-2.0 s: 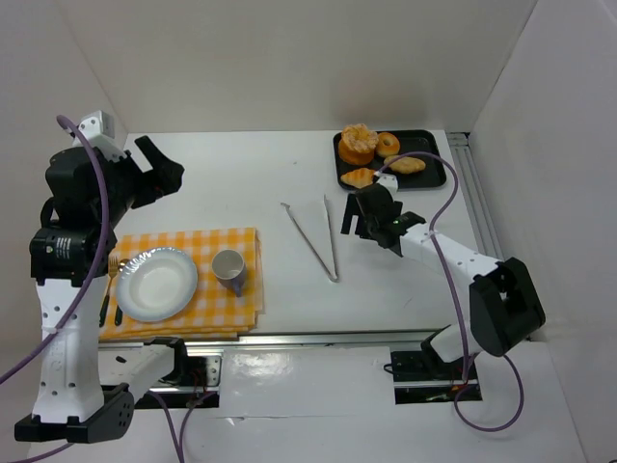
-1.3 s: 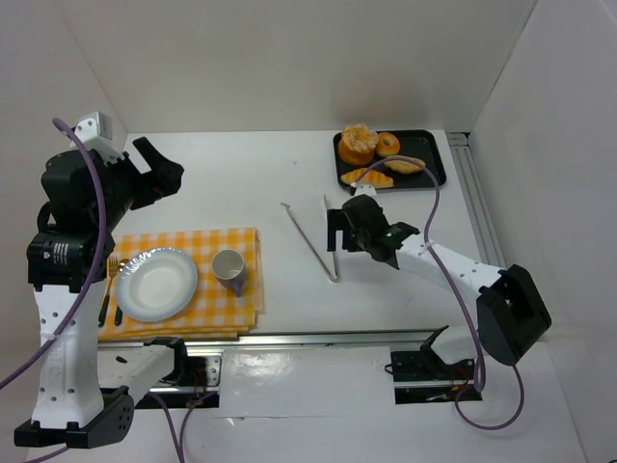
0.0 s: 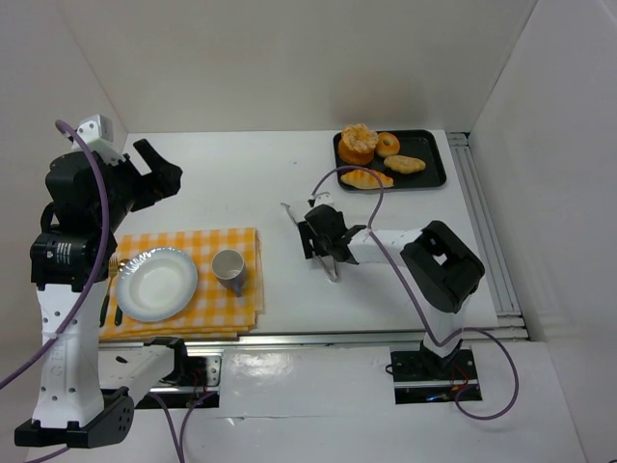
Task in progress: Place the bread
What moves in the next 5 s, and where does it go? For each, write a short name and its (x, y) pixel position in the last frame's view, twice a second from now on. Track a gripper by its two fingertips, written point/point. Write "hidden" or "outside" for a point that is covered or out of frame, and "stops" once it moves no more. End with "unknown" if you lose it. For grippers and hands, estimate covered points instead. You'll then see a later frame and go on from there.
metal tongs: (319, 239) (352, 205) (407, 152) (406, 151) (403, 153) (401, 153) (409, 141) (340, 143) (225, 223) (179, 260) (201, 231)
round orange bagel: (387, 145) (387, 145) (387, 145) (387, 145) (387, 145) (388, 142) (393, 127) (313, 127) (188, 224) (141, 267) (139, 273)
robot's right gripper: (309, 248)/(332, 241) (324, 204)/(329, 204) (401, 153)/(410, 156) (403, 150)/(415, 157) (399, 154)/(410, 160) (397, 157)/(407, 164) (402, 153)/(408, 157) (360, 129)/(367, 130) (224, 234)/(230, 230) (175, 271)/(180, 265) (178, 267)/(190, 255)

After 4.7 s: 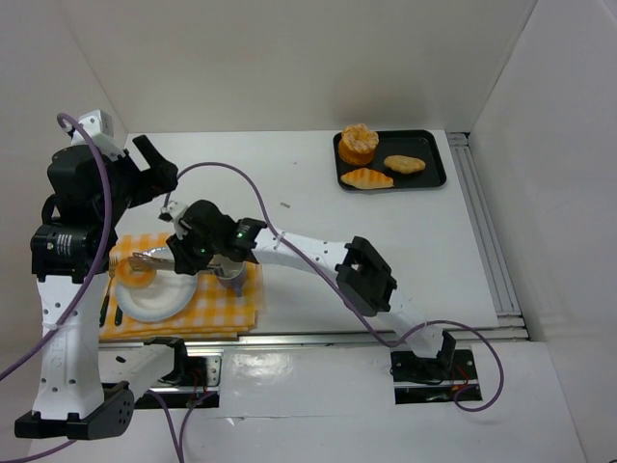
metal tongs: (174, 263) (214, 216) (254, 171) (360, 170) (376, 176) (396, 178) (412, 175) (413, 176) (412, 181) stops
robot's right gripper: (177, 271)/(182, 264) (181, 263)/(193, 251) (251, 178)/(266, 172) (370, 165)/(386, 169) (370, 179)/(386, 182) (383, 177)/(399, 181) (413, 172)/(424, 182) (408, 177)/(418, 189) stops

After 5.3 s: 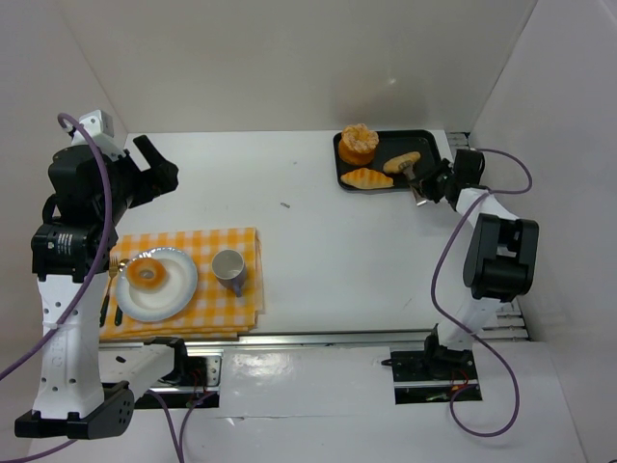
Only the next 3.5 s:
metal tongs: (414, 182) (374, 149) (232, 227) (217, 261) (208, 241) (310, 190) (330, 213) (329, 237)
flat oval bread piece: (402, 162) (352, 113) (181, 217) (169, 266) (175, 273) stops
robot's right gripper: (412, 183)/(413, 185) (382, 151)/(385, 153) (227, 224)/(229, 223) (218, 268)/(221, 266) (207, 252)/(217, 244) (299, 189)/(314, 188) (327, 227)/(342, 224) (306, 190)/(338, 186)

